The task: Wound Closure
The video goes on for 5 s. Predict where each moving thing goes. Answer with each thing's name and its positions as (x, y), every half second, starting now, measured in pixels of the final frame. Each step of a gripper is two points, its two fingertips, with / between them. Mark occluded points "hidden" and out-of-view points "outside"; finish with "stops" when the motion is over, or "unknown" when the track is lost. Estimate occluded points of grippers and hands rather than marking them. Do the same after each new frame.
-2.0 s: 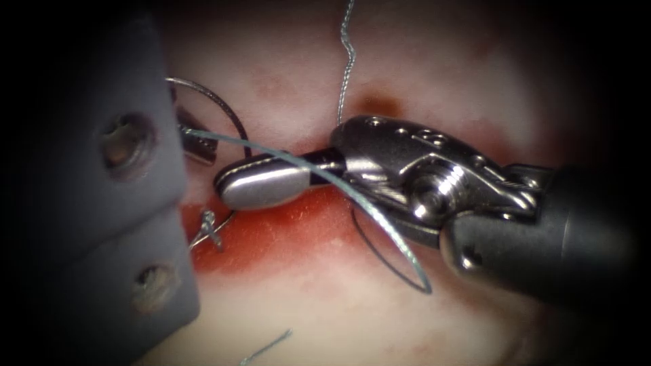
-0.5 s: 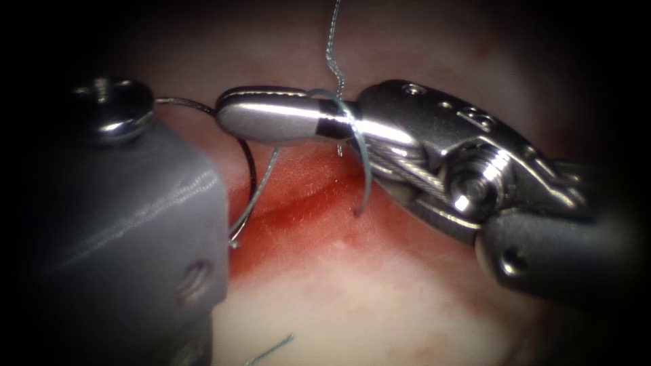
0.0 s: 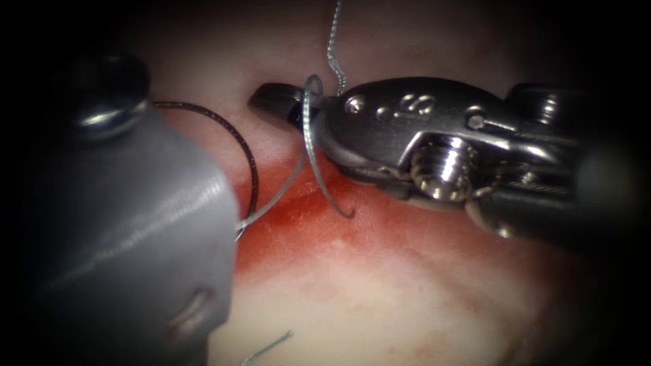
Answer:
blue-green suture thread: (308, 145) (291, 154) (283, 168) (287, 183) (288, 181) (292, 175) (296, 169) (305, 132) (288, 118) (281, 118) (295, 126)
left gripper: (218, 227)/(214, 241) (220, 121)/(215, 140) (226, 80)/(221, 100) (235, 114)/(231, 131) (235, 120)/(231, 137) (231, 135)/(227, 152) (228, 150)/(224, 167) (246, 140)/(242, 155) (249, 154)/(245, 170) (250, 163)/(246, 179) (225, 196)/(224, 218)
right gripper: (253, 93)/(249, 103) (228, 181)/(231, 194) (215, 240)/(220, 253) (220, 248)/(224, 258) (223, 241)/(228, 250) (220, 225)/(227, 234) (218, 208)/(226, 217) (245, 124)/(253, 133) (191, 88)/(190, 103) (218, 74)/(211, 84) (279, 84)/(273, 94)

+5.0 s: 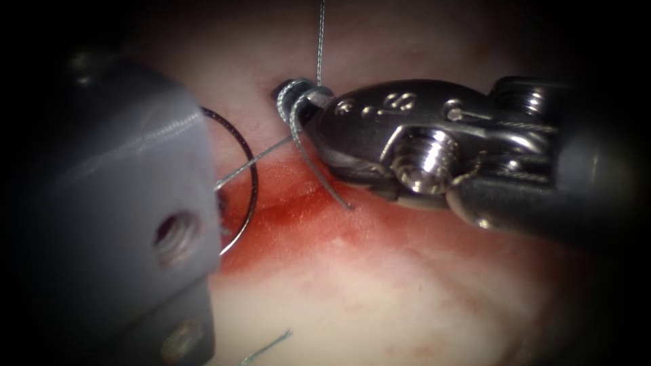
curved suture needle: (226, 177) (226, 177) (226, 177) (226, 177) (226, 177) (226, 185) (220, 270) (213, 299) stops
blue-green suture thread: (295, 126) (300, 135) (322, 127) (324, 110) (311, 112) (302, 129) (308, 141) (308, 141) (287, 132) (278, 151) (282, 162)
left gripper: (225, 196)/(224, 218) (193, 177)/(187, 199) (204, 124)/(199, 145) (188, 76)/(185, 96) (198, 65)/(195, 86) (218, 87)/(215, 109) (199, 172)/(196, 189) (191, 195)/(187, 211) (205, 85)/(200, 107) (223, 26)/(218, 47) (208, 81)/(203, 99)
right gripper: (279, 84)/(273, 94) (341, 105)/(332, 115) (341, 107)/(335, 119) (417, 87)/(411, 102) (372, 156)/(370, 171) (275, 208)/(276, 224) (246, 113)/(243, 130) (303, 58)/(294, 70) (275, 115)/(271, 130) (226, 213)/(229, 231) (224, 234)/(230, 250)

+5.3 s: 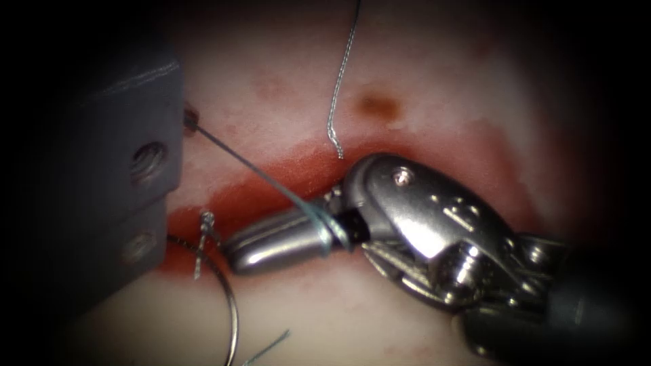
blue-green suture thread: (285, 169) (305, 149) (312, 135) (311, 139) (310, 148) (303, 159) (301, 161) (307, 147) (305, 138) (305, 143) (305, 151)
left gripper: (198, 114)/(194, 130) (186, 181)/(182, 197) (249, 210)/(244, 225) (254, 171)/(248, 189) (239, 117)/(232, 139) (234, 69)/(227, 93) (248, 100)/(244, 120) (258, 153)/(254, 170) (274, 185)/(270, 201) (280, 201)/(275, 217) (260, 205)/(256, 221)
right gripper: (224, 246)/(231, 262) (258, 128)/(257, 145) (272, 81)/(268, 98) (271, 108)/(268, 125) (267, 150)/(266, 167) (250, 203)/(253, 220) (216, 192)/(218, 209) (221, 107)/(216, 124) (236, 50)/(219, 78) (253, 57)/(222, 95) (276, 86)/(244, 112)

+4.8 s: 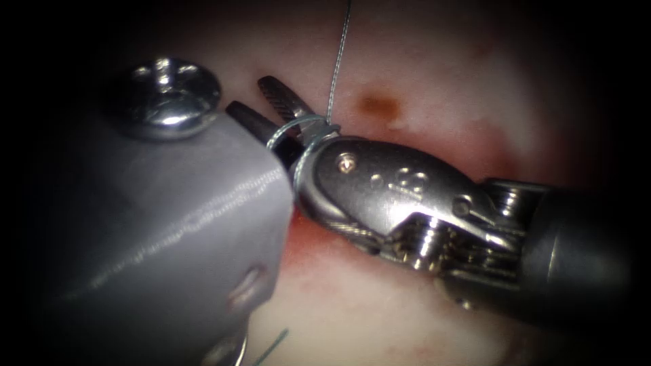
blue-green suture thread: (304, 147) (306, 155) (307, 163) (305, 168) (303, 163) (314, 160) (318, 155) (323, 152) (315, 151) (311, 149) (303, 154)
left gripper: (275, 210)/(271, 227) (239, 196)/(235, 212) (203, 182)/(198, 197) (188, 188)/(184, 203) (177, 183)/(173, 198) (182, 180)/(178, 195) (189, 178)/(185, 193) (201, 185)/(197, 200) (212, 192)/(208, 207) (220, 197)/(216, 212) (207, 170)/(203, 186)
right gripper: (262, 79)/(231, 106) (297, 96)/(263, 121) (331, 113)/(296, 136) (343, 109)/(292, 139) (342, 101)/(289, 131) (361, 96)/(309, 120) (367, 91)/(316, 112) (371, 90)/(324, 107) (346, 91)/(306, 106) (331, 93)/(314, 99) (331, 118)/(320, 125)

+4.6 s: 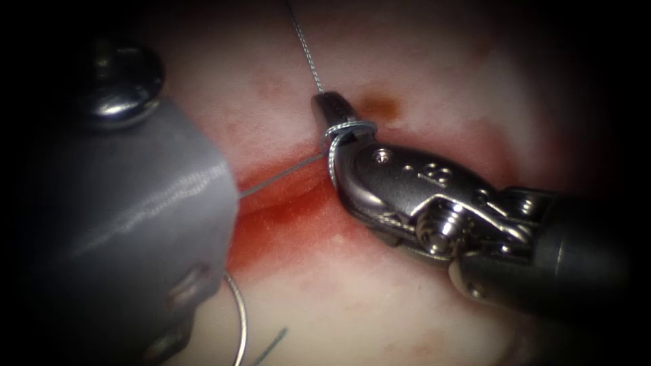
blue-green suture thread: (310, 148) (301, 155) (292, 161) (281, 148) (271, 134) (267, 130) (268, 129) (270, 142) (272, 154) (277, 157) (283, 154)
left gripper: (222, 198)/(218, 213) (203, 163)/(199, 179) (185, 128)/(181, 144) (181, 87)/(176, 105) (181, 46)/(176, 65) (183, 14)/(176, 30) outside outside outside outside outside
right gripper: (329, 94)/(317, 98) (331, 124)/(321, 132) (334, 155)/(325, 166) (359, 158)/(351, 173) (384, 159)/(379, 178) (394, 181)/(391, 197) (397, 196)/(399, 213) (387, 235)/(390, 250) (378, 273)/(382, 288) (395, 290)/(400, 304) (429, 293)/(435, 307)

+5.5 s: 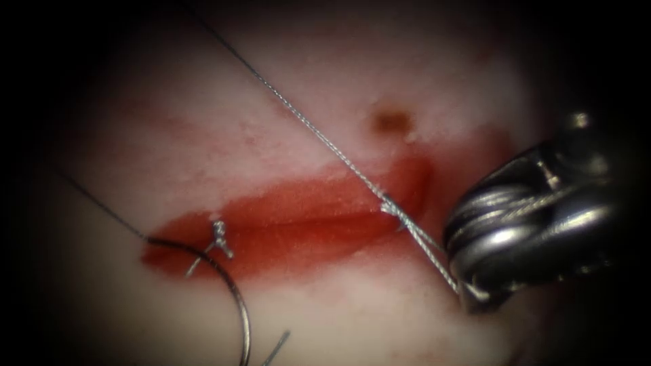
blue-green suture thread: (290, 151) (282, 152) (274, 154) (258, 153) (248, 161) (271, 157) (312, 153) (313, 151) (282, 148) (267, 154) (277, 166)
left gripper: outside outside outside outside outside outside (179, 12)/(172, 25) (241, 47)/(234, 60) (211, 107)/(204, 121) (183, 136)/(173, 148) (258, 63)/(256, 72)
right gripper: (463, 296)/(470, 309) (450, 306)/(457, 318) (436, 316)/(444, 327) (399, 296)/(406, 307) (373, 289)/(380, 301) (374, 299)/(381, 311) (370, 310)/(377, 322) (369, 313)/(376, 325) (364, 314)/(370, 326) (361, 314)/(367, 327) (359, 315)/(365, 327)

